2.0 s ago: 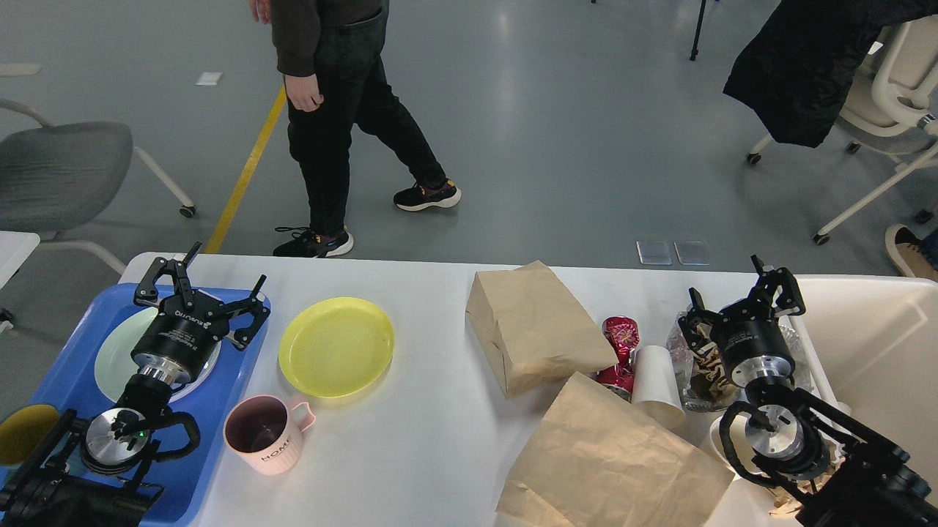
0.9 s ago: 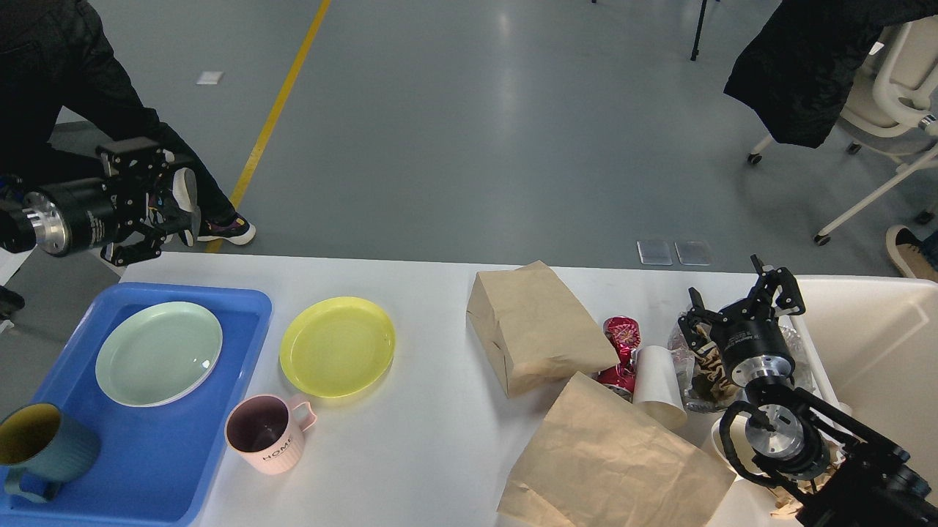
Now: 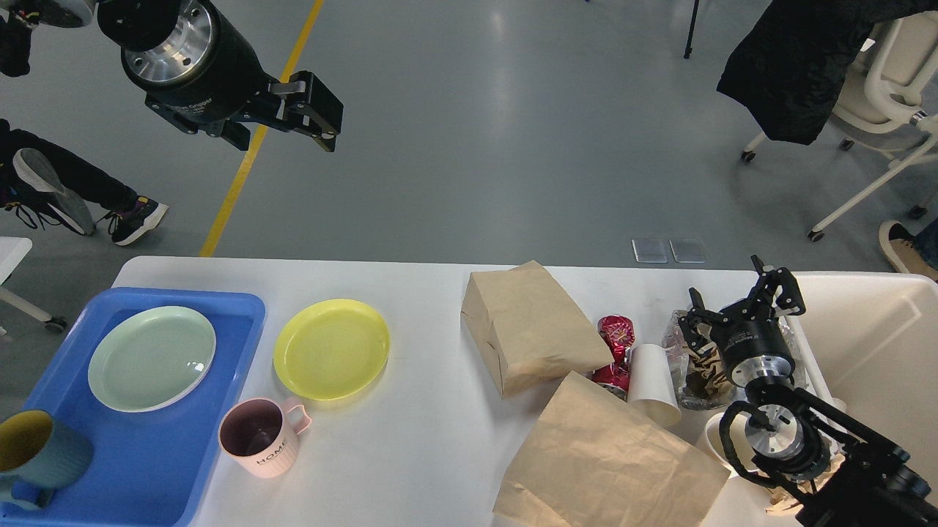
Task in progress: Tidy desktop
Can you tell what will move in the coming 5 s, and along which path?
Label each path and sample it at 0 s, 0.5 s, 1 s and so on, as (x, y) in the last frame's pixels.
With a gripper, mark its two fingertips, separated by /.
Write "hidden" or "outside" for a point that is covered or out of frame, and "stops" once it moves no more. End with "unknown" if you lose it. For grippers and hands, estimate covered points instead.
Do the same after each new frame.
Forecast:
pink HOME mug: (267, 433) (267, 433) (267, 433) (267, 433) (267, 433) (267, 434) (267, 436) (268, 438) (258, 411) (229, 354) (184, 324)
robot's left gripper: (335, 137)/(256, 137) (293, 238)/(199, 247) (279, 267)/(188, 277) (255, 349)/(185, 372) (239, 418)/(172, 443) (251, 431)/(194, 454) (243, 447)/(226, 454) (238, 451)/(238, 451) (230, 426)/(230, 426) (207, 320)/(207, 320) (156, 328)/(156, 328)

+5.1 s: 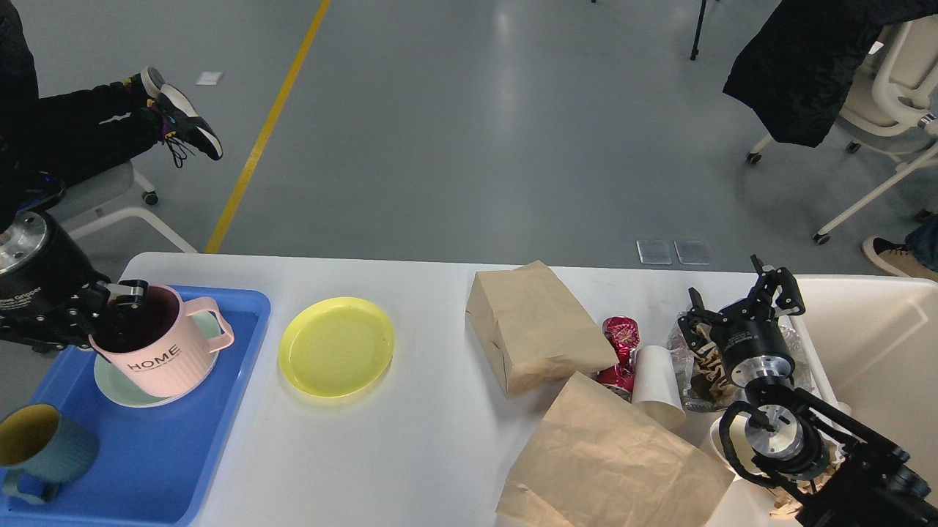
pink HOME mug: (157, 343) (123, 415) (108, 435) (134, 438) (147, 442) stops
robot's left gripper: (130, 346)/(130, 346) (93, 419)/(93, 419) (78, 444)/(78, 444) (102, 447)/(102, 447) (140, 434)/(85, 457) (152, 421)/(84, 447) (130, 337)/(50, 359) (312, 253)/(225, 264) (340, 263)/(252, 276) (313, 274)/(246, 309) (297, 326)/(258, 371)

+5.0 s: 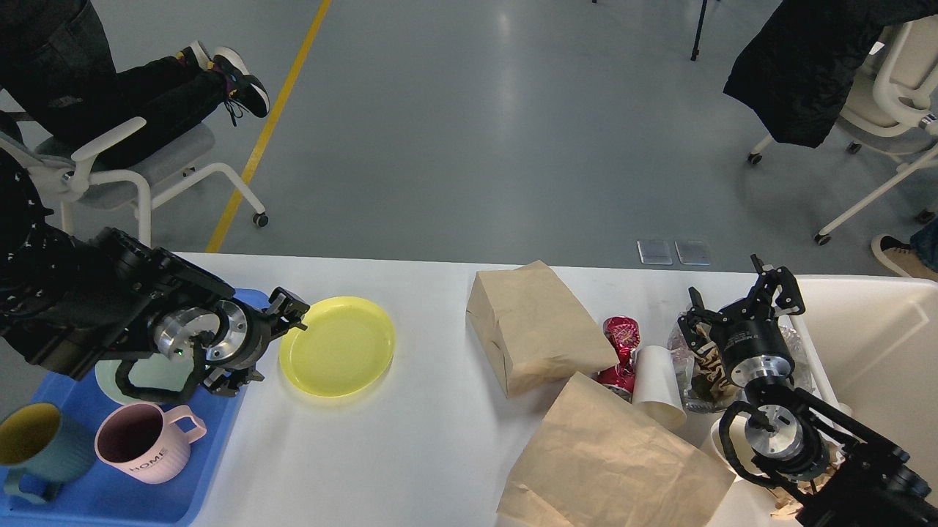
yellow plate: (337, 348) (337, 348) (337, 348) (339, 350) (349, 356) (341, 333) (302, 243) (273, 219) (194, 223) (159, 250) (149, 285)
robot's left gripper: (297, 325)/(257, 371) (296, 341)/(263, 388) (307, 360)/(282, 390) (303, 384)/(297, 392) (308, 395)/(308, 395) (296, 376)/(296, 376) (243, 277)/(243, 277) (211, 258)/(211, 258) (129, 253)/(129, 253) (98, 283)/(98, 283) (83, 313)/(83, 313)

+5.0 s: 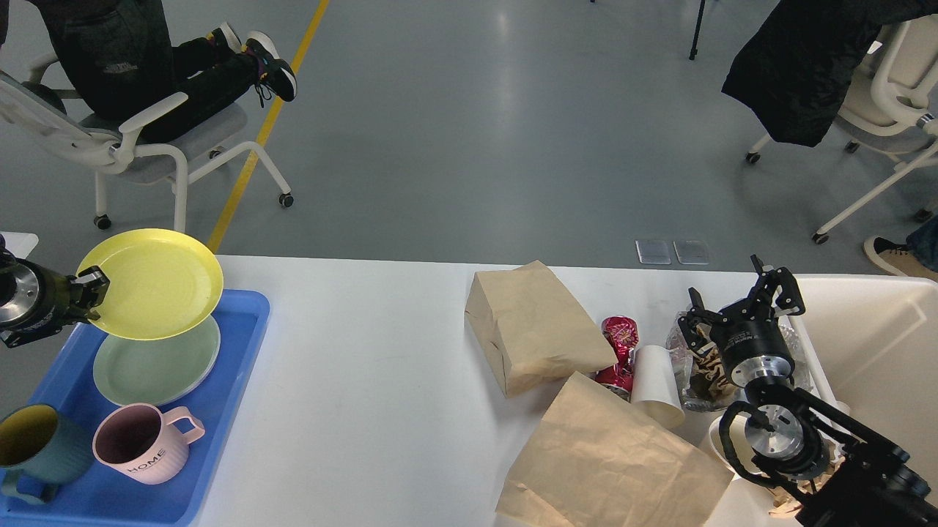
yellow plate: (150, 284) (128, 329) (145, 348) (155, 352) stops
robot's left gripper: (84, 312)/(84, 312) (62, 358)/(62, 358) (93, 340)/(55, 368) (92, 312)/(38, 354) (132, 186)/(123, 244) (181, 138)/(221, 190) (196, 167)/(250, 204) (190, 228)/(249, 258) (187, 215)/(247, 246) (168, 208)/(233, 233) (152, 195)/(220, 217)

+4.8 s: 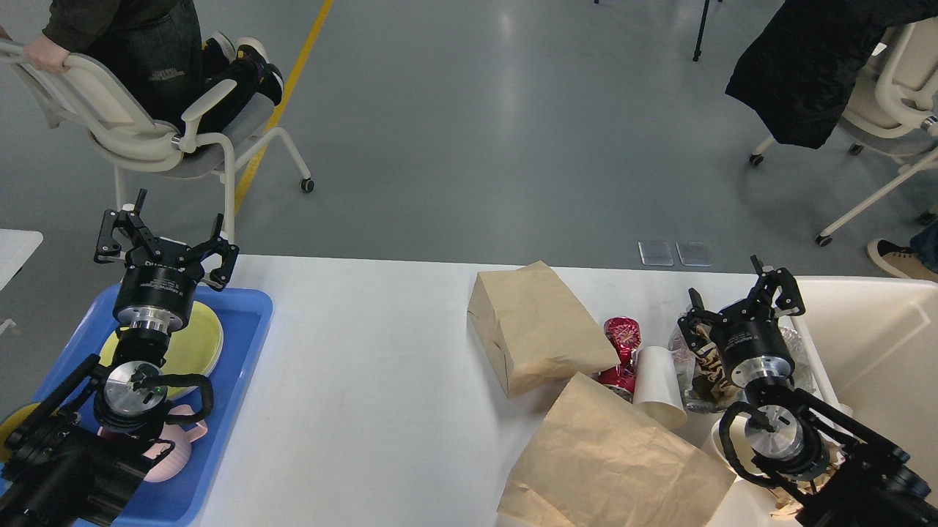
robot's left gripper: (147, 191)/(216, 213) (196, 225)/(259, 247) (175, 227)/(241, 246) (198, 220)/(259, 242) stops
robot's right gripper: (751, 256)/(695, 286) (751, 256)/(695, 286) (751, 256)/(696, 286) (751, 256)/(695, 286) (751, 255)/(695, 286) (751, 255)/(695, 286) (751, 255)/(695, 286) (781, 234)/(726, 270) (765, 240)/(710, 273) (710, 254)/(658, 287) (692, 241)/(641, 276)

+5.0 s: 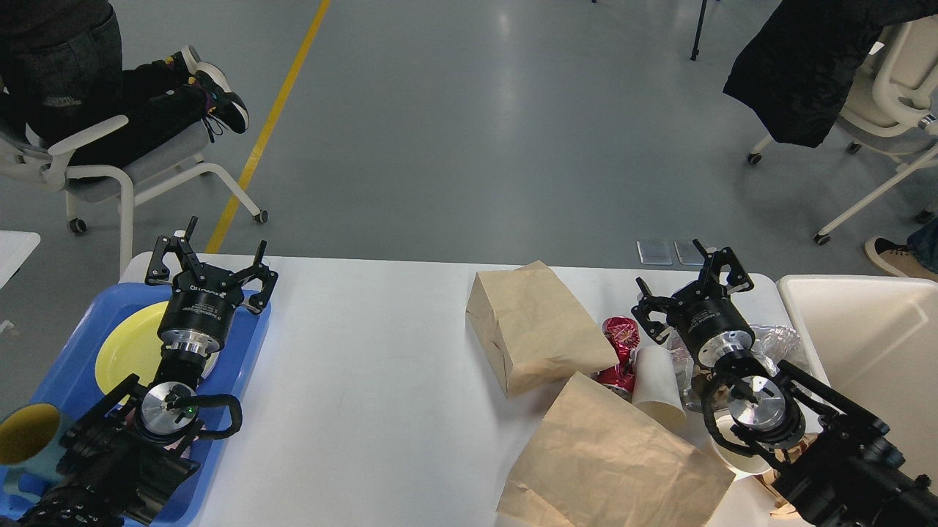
boxy brown paper bag: (538, 328) (538, 328) (538, 328) (538, 328) (538, 328) (538, 328) (538, 328) (538, 328) (533, 330) (523, 340) (500, 345)
robot's right gripper: (692, 240)/(641, 276) (694, 241)/(658, 288) (656, 204)/(679, 251) (554, 227)/(615, 245) (602, 254)/(689, 251) (603, 275)/(690, 275) (506, 311)/(563, 317) (488, 343)/(534, 334) (498, 354)/(542, 344) (511, 369)/(518, 367) (491, 375)/(491, 375)

